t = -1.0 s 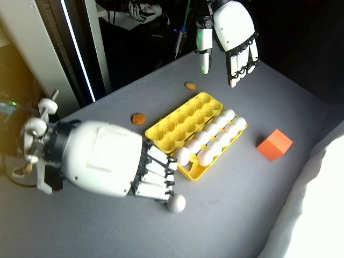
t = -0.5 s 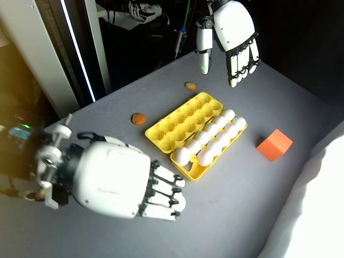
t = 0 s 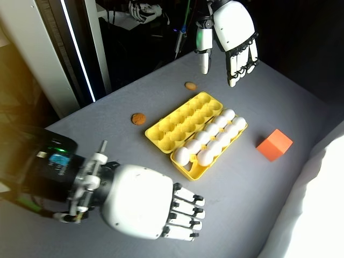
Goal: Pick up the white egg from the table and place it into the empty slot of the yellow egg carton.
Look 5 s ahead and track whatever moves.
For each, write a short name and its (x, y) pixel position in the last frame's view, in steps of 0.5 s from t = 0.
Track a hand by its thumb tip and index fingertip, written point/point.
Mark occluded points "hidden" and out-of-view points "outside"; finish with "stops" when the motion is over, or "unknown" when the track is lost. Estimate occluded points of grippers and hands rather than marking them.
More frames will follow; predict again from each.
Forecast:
left robot hand: (164, 184)/(203, 203) (168, 190)/(204, 204) (168, 192)/(200, 205) (168, 194)/(197, 206) (168, 195)/(194, 206) (168, 196)/(191, 205) (168, 197)/(188, 204) (182, 190)/(202, 196) (192, 172)/(213, 176) (191, 163)/(211, 165) (188, 164)/(208, 166)

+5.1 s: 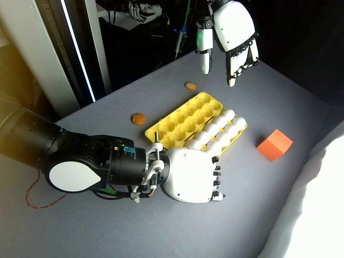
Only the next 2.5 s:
left robot hand: (188, 165)/(207, 167) (186, 164)/(212, 168) (184, 163)/(214, 168) (174, 155)/(203, 165) (164, 147)/(191, 161) (156, 141)/(182, 158)

